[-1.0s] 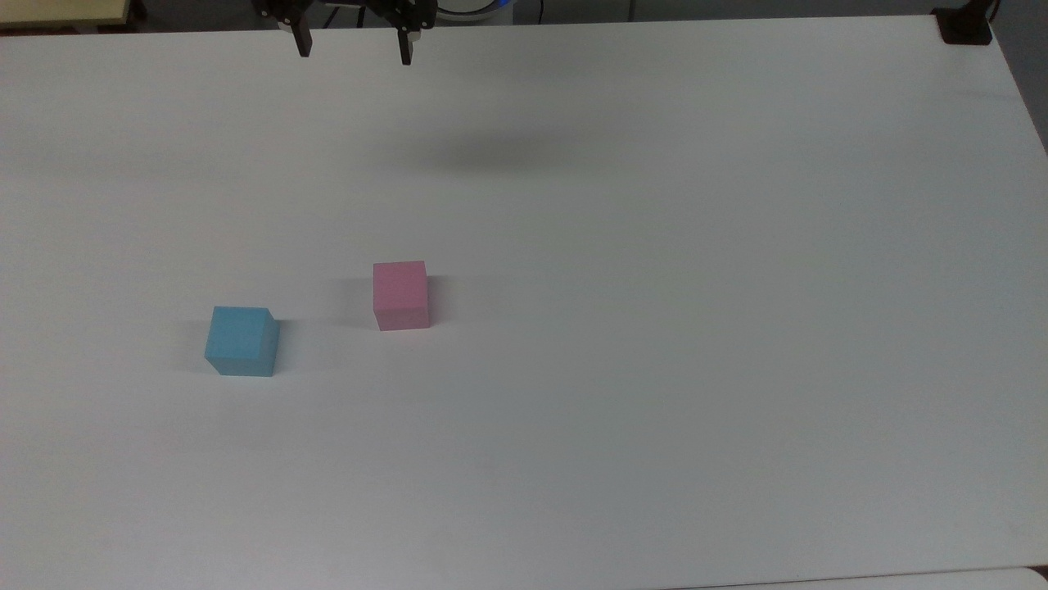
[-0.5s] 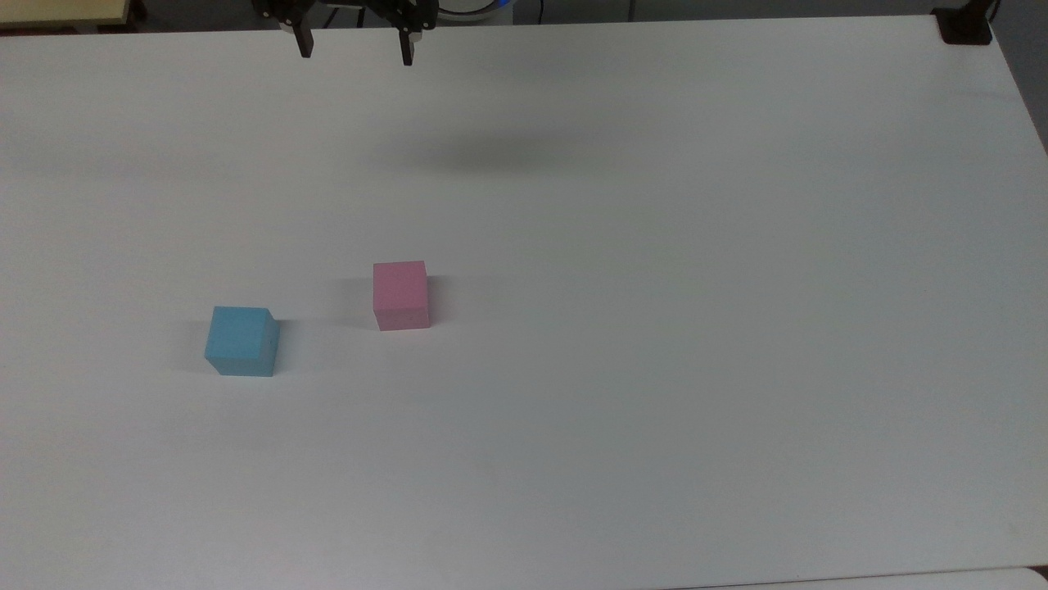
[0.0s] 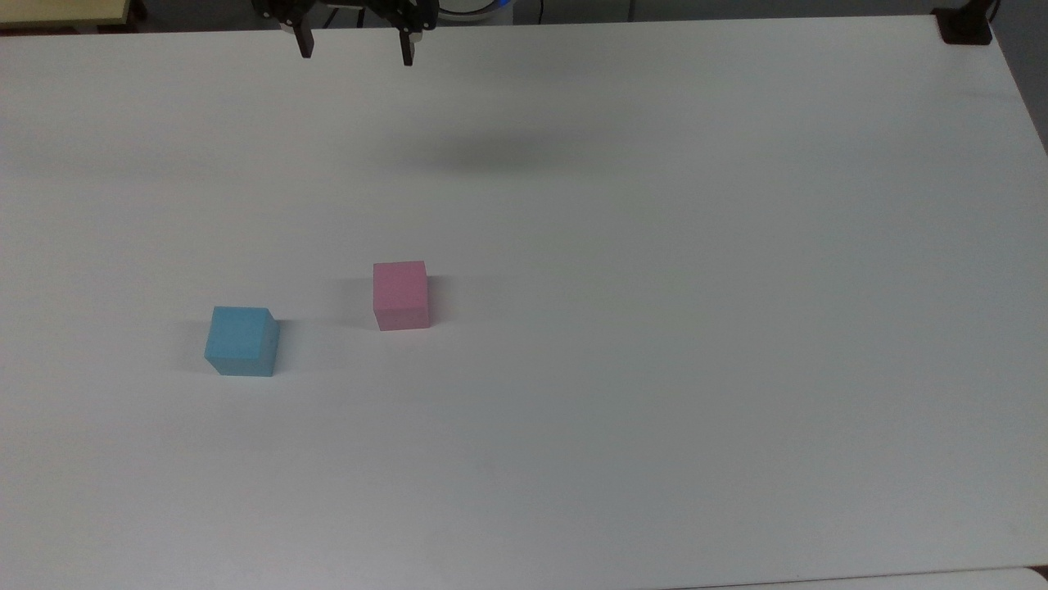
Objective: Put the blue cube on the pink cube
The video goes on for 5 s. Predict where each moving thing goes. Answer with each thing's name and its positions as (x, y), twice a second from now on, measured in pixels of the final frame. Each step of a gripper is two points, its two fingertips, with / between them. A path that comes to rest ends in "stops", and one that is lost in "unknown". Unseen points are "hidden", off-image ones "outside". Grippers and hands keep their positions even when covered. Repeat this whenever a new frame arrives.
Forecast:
blue cube: (242, 341) (242, 341) (242, 341) (242, 341) (242, 341) (242, 341) (242, 341) (242, 341) (242, 341) (242, 330) (260, 300)
black robot gripper: (306, 57)/(408, 66) (290, 58)/(391, 68) (228, 110)/(327, 121) (158, 162)/(257, 172) (163, 248)/(255, 254) (180, 293)/(265, 313) (200, 319)/(283, 339) (196, 321)/(279, 341) (187, 320)/(269, 339) (204, 313)/(270, 332) (227, 282)/(290, 300)

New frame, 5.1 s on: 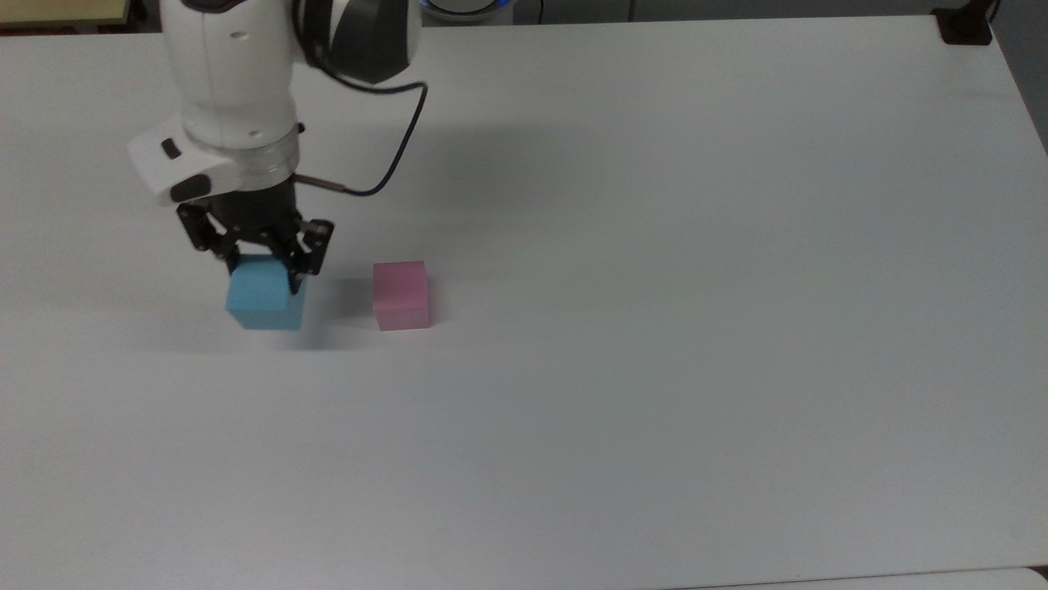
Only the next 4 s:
blue cube: (265, 292) (344, 262) (397, 254) (401, 262) (397, 269) stops
black robot gripper: (233, 274)/(295, 292) (313, 248)/(371, 262) (368, 243)/(424, 253) (371, 251)/(427, 260) (363, 257)/(425, 268) (337, 248)/(423, 263) (308, 198)/(398, 219) (271, 66)/(367, 96) (273, 21)/(373, 45)

